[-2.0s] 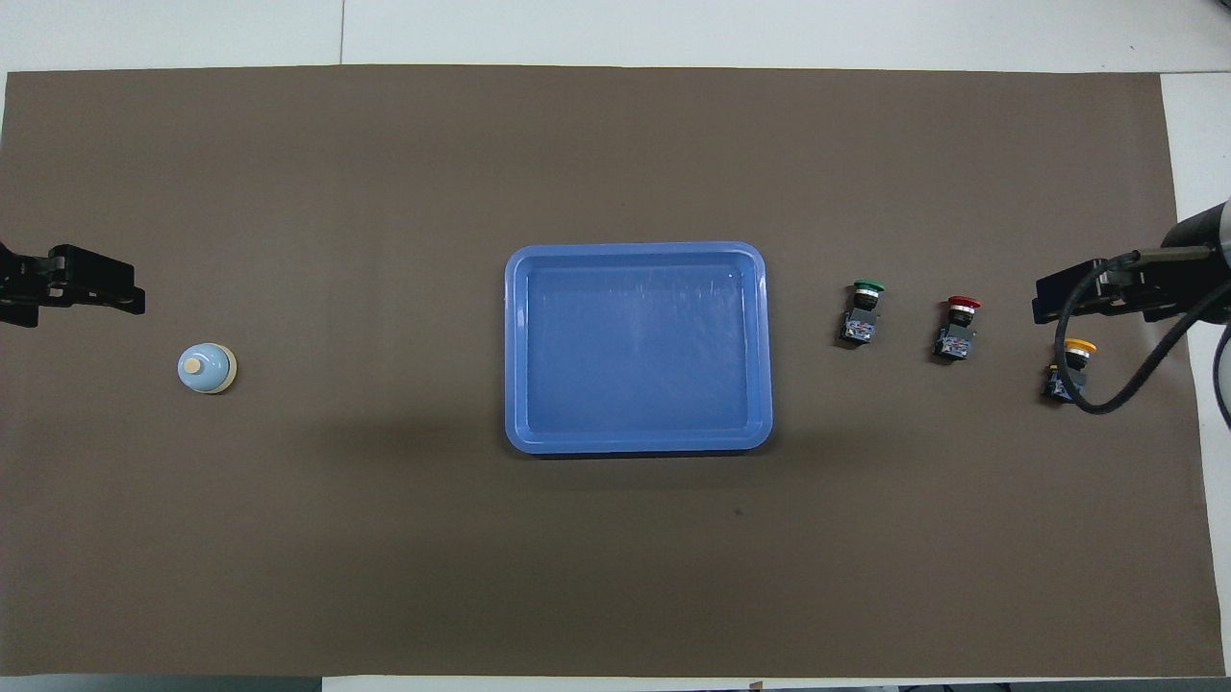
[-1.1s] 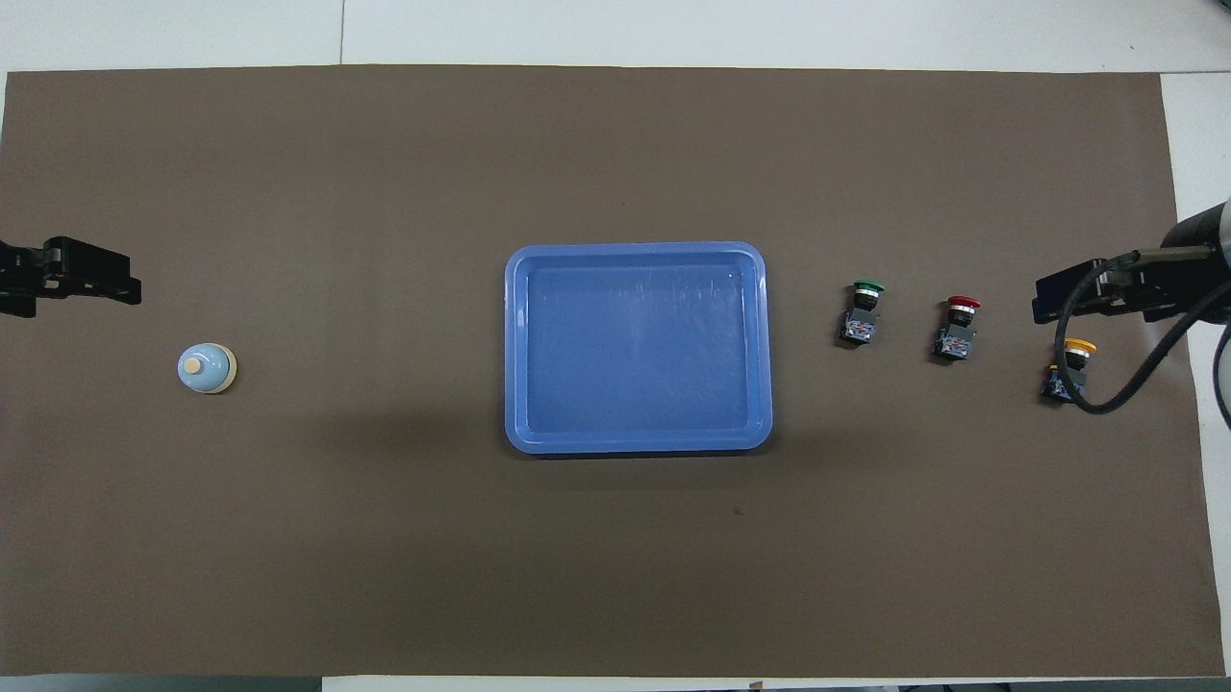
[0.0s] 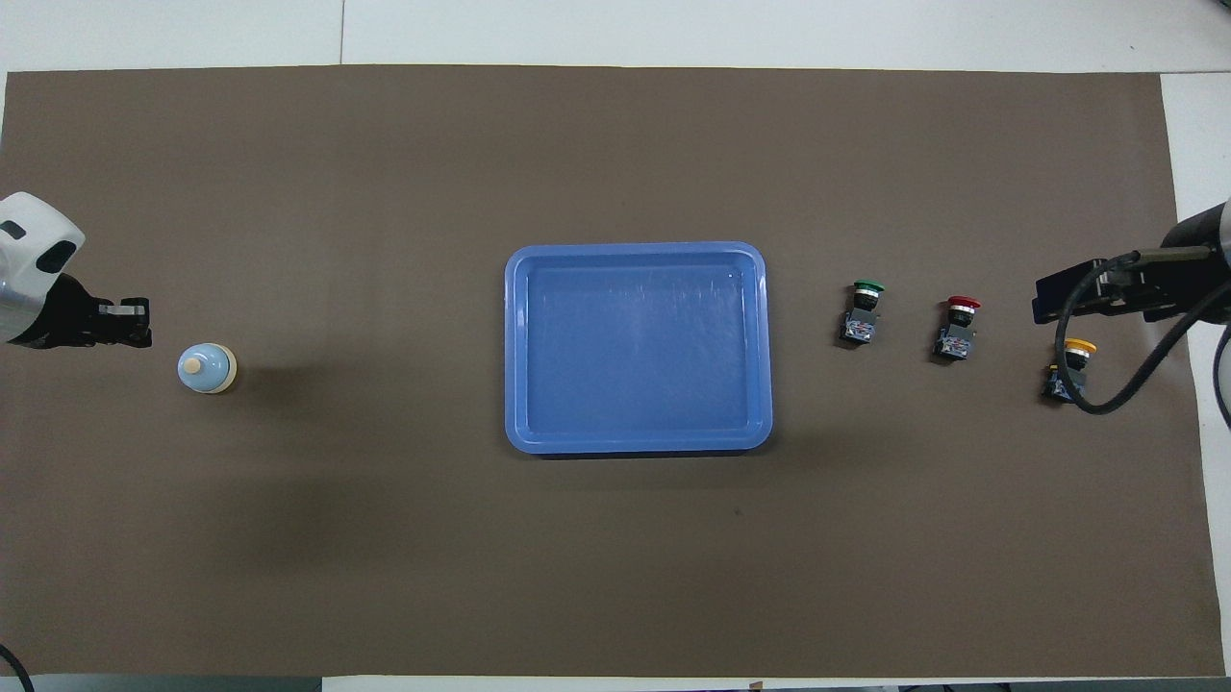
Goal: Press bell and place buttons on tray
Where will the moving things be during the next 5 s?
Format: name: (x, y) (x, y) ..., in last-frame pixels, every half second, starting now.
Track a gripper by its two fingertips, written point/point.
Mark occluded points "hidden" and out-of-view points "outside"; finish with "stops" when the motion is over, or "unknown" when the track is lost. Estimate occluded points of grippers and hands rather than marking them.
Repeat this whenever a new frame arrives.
robot's left gripper: (140, 335)/(139, 336) (177, 357)/(176, 357) (187, 360)/(187, 360) (149, 308)/(98, 314) (108, 338)/(9, 349) (144, 346)/(46, 352) stops
robot's right gripper: (1147, 308)/(1043, 310) (1147, 308)/(1043, 310) (1147, 308)/(1043, 310) (1147, 308)/(1043, 310) (1147, 308)/(1043, 310) (1147, 308)/(1043, 310) (1147, 308)/(1043, 310) (1076, 311)/(976, 316) (937, 333)/(857, 326) (911, 332)/(844, 315) (884, 326)/(824, 311)

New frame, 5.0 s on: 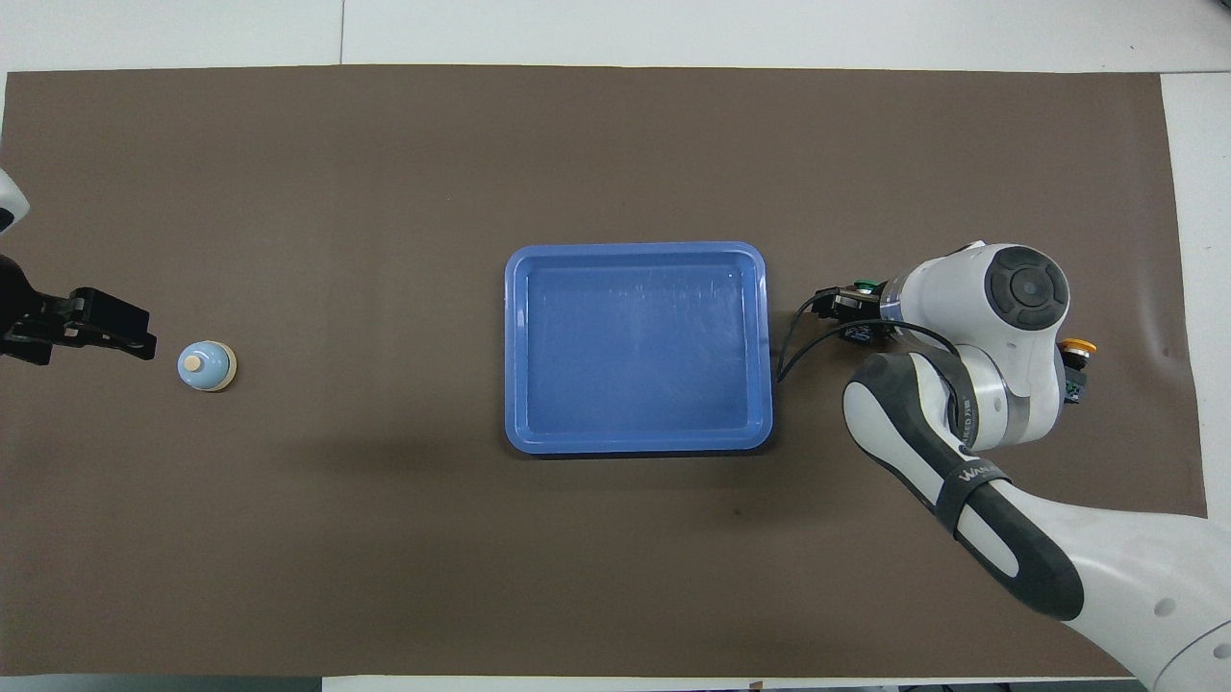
green push button: (864, 313) (861, 314) (817, 303) (724, 317) (717, 335) stops
red push button: hidden hidden hidden (956, 329) (956, 329) (956, 329) hidden (956, 329) (956, 329) (948, 326) (917, 317)
robot's right gripper: (884, 326)/(825, 310) (867, 320)/(839, 313) (825, 297)/(794, 292) (736, 322)/(706, 315) (727, 341)/(700, 332) (756, 341)/(704, 320) (898, 304)/(821, 281) (1004, 316)/(932, 300) (995, 348)/(929, 331) (970, 341)/(921, 329) (945, 336)/(915, 330)

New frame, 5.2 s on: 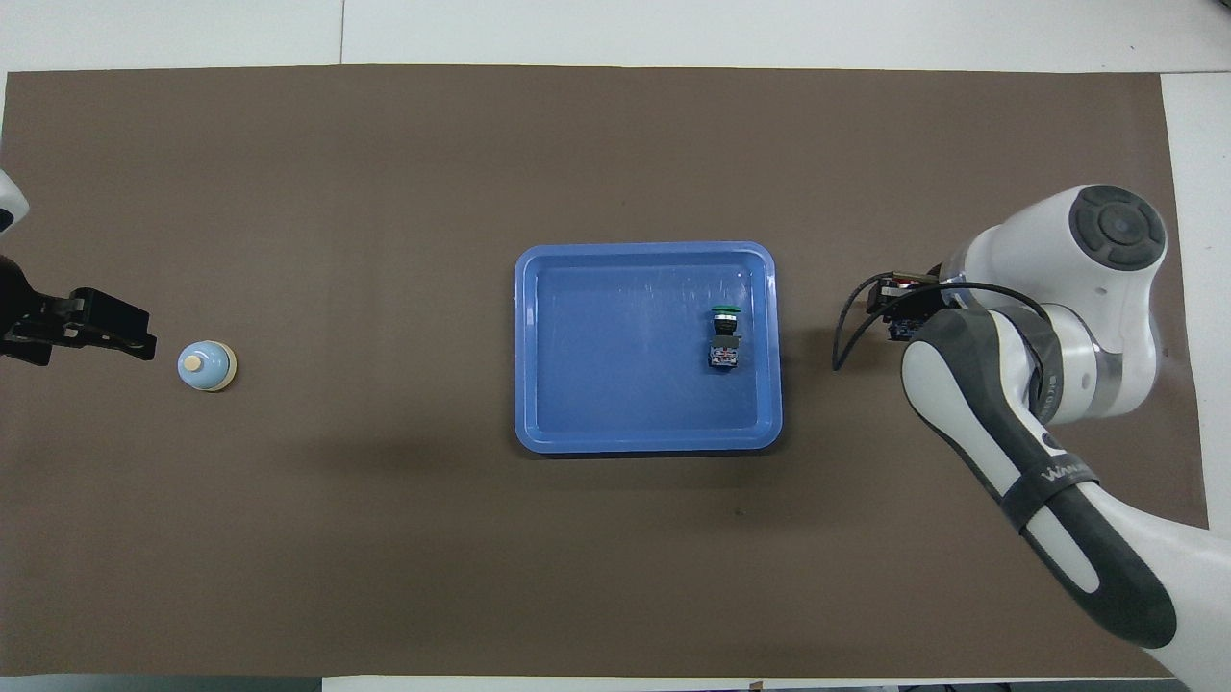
red push button: (906, 313) (705, 331) hidden hidden hidden (656, 371) stops
yellow push button: hidden (1069, 371) (1069, 371) (1069, 371) (1069, 371) hidden (1069, 371) (1069, 371) (1072, 372) (1073, 370) (958, 345)
robot's right gripper: (915, 319)/(883, 314) (740, 346)/(706, 341) (680, 368)/(648, 362) (674, 380)/(638, 372) (741, 354)/(669, 331) (965, 299)/(885, 285) (1097, 324)/(1023, 315) (1108, 356)/(1037, 346) (1116, 380)/(1053, 371) (1088, 377)/(1060, 373) (1024, 327)/(994, 324)

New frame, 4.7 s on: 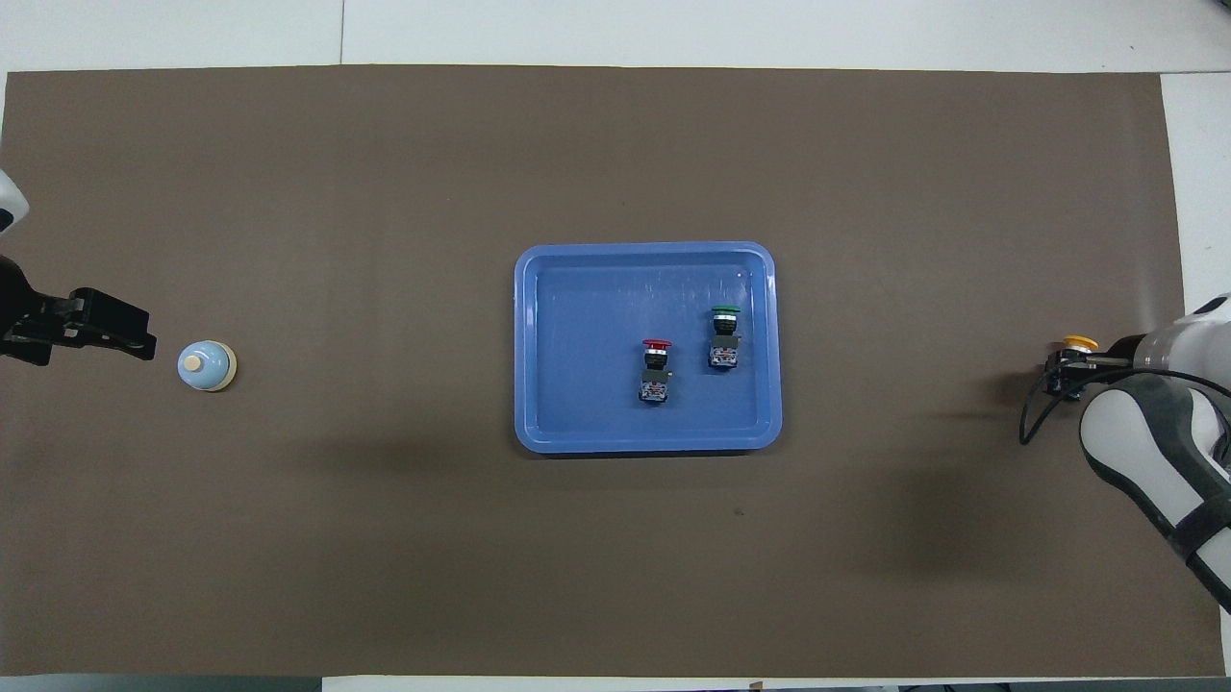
yellow push button: (1069, 367) (885, 331) hidden hidden hidden hidden (575, 356) stops
robot's right gripper: (1080, 370)/(1051, 367) (945, 304)/(913, 300) (680, 330)/(647, 325) (601, 322)/(572, 318) (596, 340)/(568, 336) (606, 354)/(553, 348) (751, 300)/(671, 283) (948, 287)/(855, 291) (1103, 334)/(996, 335) (1117, 338)/(1009, 340) (1123, 336)/(1015, 340)

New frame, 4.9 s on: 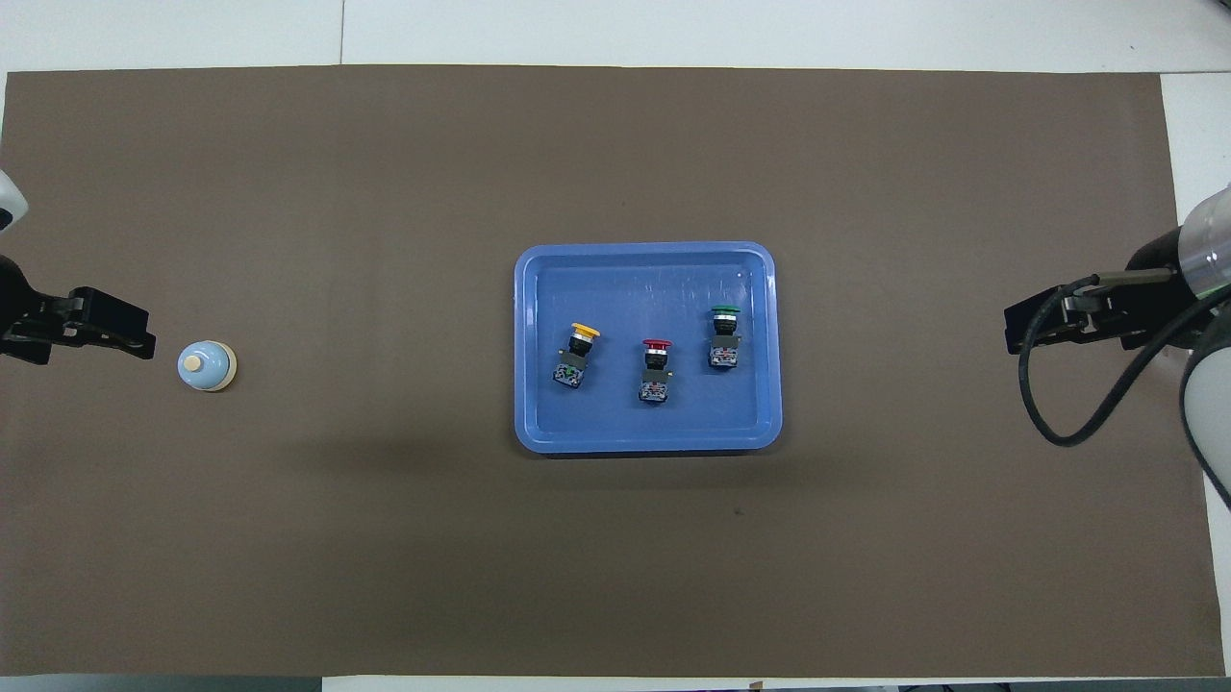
robot's left gripper: (139, 346)/(41, 353) (100, 326)/(41, 335) (101, 335)/(100, 335) (146, 342)/(145, 342) (167, 357)/(166, 357) (183, 360)/(182, 360) (132, 323)/(115, 325) (144, 342)/(57, 351) (154, 339)/(62, 346) (161, 337)/(68, 342) (147, 333)/(52, 339)

